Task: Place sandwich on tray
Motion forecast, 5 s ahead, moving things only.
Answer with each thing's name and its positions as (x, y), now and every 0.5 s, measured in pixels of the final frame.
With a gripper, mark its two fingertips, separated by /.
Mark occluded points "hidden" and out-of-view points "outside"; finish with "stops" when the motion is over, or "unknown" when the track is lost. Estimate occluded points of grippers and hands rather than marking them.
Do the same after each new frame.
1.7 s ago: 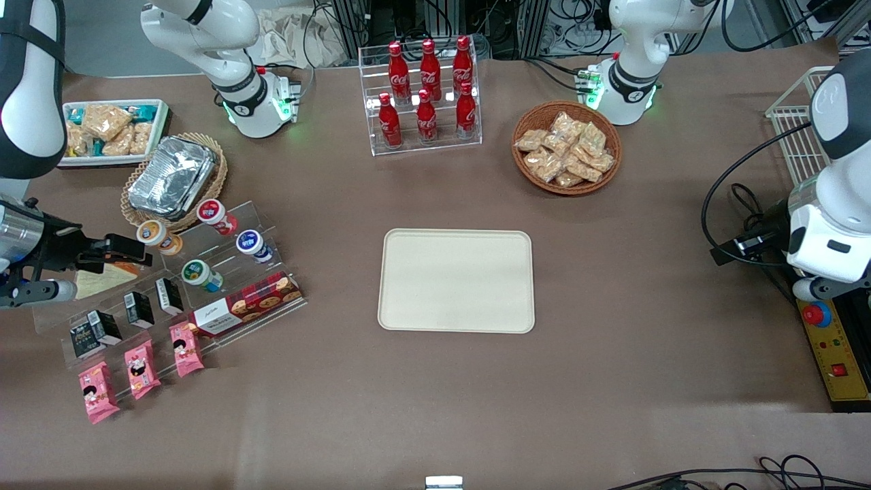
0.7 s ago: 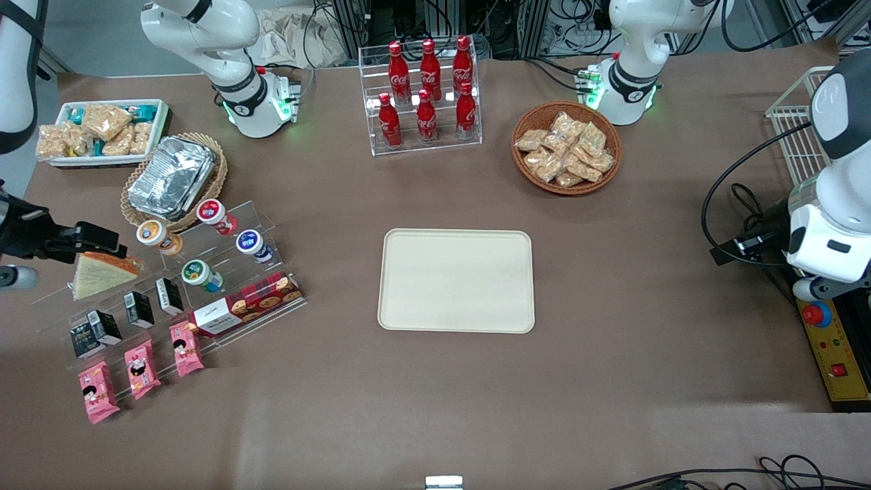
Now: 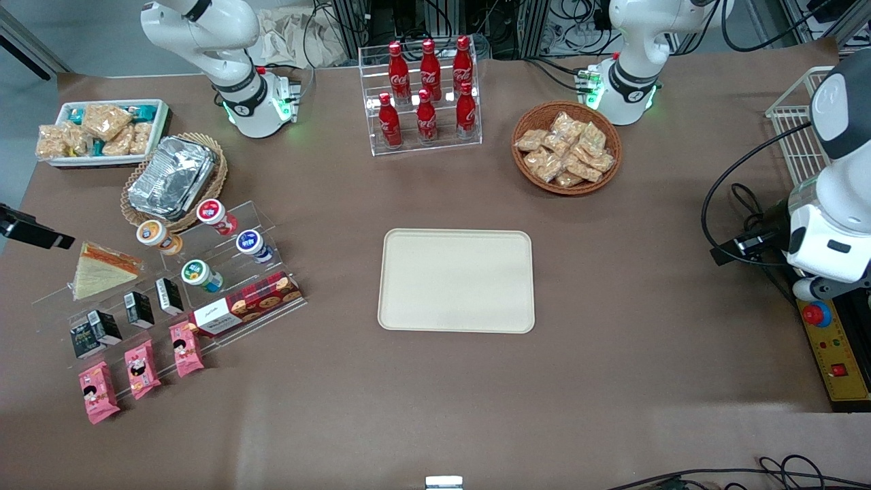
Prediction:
left gripper: (72, 246)/(74, 240) (76, 252)/(73, 233) (79, 257)/(72, 227) (83, 262)/(71, 221) (91, 269)/(79, 227) (98, 275)/(86, 234) (99, 279)/(86, 241) (100, 280)/(85, 242) (105, 283)/(84, 246) (101, 285)/(84, 256) (96, 286)/(82, 264)

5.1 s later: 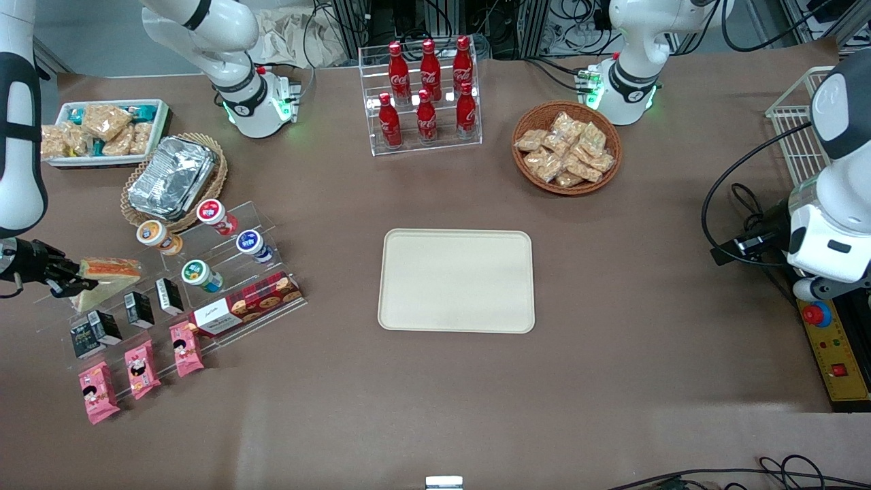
wrapped triangular sandwich: (102, 280) (93, 286) (82, 290) (116, 305) (194, 305) (303, 297) (386, 300) (438, 300) (444, 304) stops
left gripper: (95, 286)/(82, 265) (87, 287)/(76, 273) (76, 292)/(69, 283) (111, 298)/(106, 289) (190, 292)/(186, 277) (298, 279)/(296, 261) (375, 292)/(385, 278) (427, 301)/(441, 287) (435, 305)/(450, 292) (425, 316)/(445, 298) (415, 327)/(439, 305)

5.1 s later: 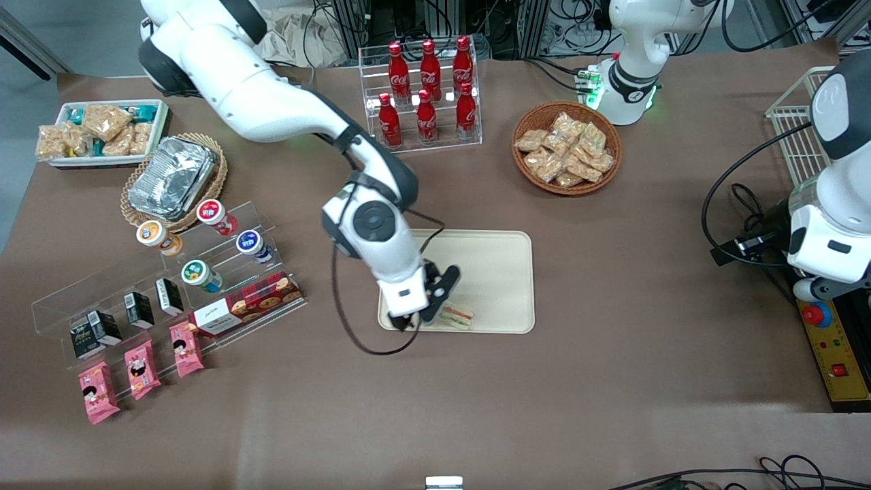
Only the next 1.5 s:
left gripper: (414, 328)/(438, 306) (324, 321)/(338, 299) (235, 313)/(237, 292) (181, 309)/(177, 287)

